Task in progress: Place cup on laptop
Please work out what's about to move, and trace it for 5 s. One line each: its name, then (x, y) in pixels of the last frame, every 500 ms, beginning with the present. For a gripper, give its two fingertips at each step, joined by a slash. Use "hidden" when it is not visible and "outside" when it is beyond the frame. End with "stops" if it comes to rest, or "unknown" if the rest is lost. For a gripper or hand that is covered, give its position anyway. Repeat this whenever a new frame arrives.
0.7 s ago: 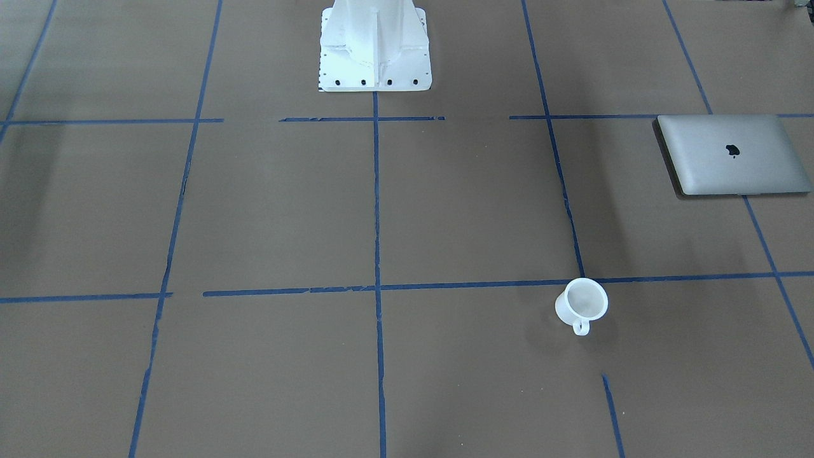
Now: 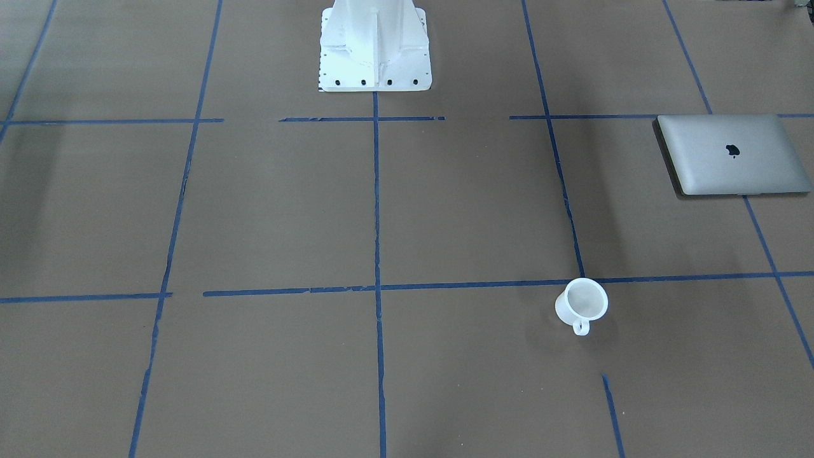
white cup with handle: (581, 305) (581, 305) (581, 305) (581, 305) (581, 305) (587, 306) (596, 306) (604, 307) (679, 271) (746, 200) (764, 157)
robot's left gripper: outside outside/(781, 173) (731, 250)/(683, 230) (665, 315)/(614, 301) (599, 335)/(551, 328) (597, 333)/(553, 328) (583, 330)/(564, 328) (600, 335)/(591, 335) (680, 306)/(671, 305) (756, 224)/(748, 223) (771, 171)/(763, 170)

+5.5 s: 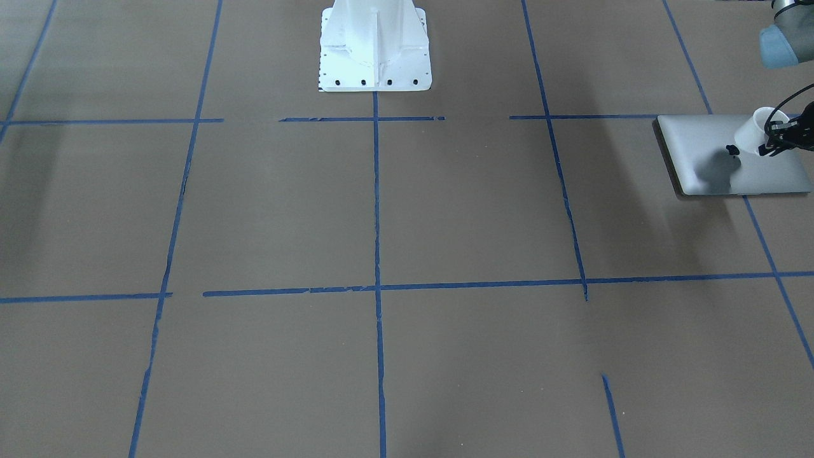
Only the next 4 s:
white cup with handle: (761, 132) (755, 136) (749, 141) stops
robot's left gripper: (765, 155)/(758, 154) (763, 158)/(756, 158) (754, 161)/(747, 161) (766, 160)/(738, 158) (803, 145)/(762, 138) outside outside stops

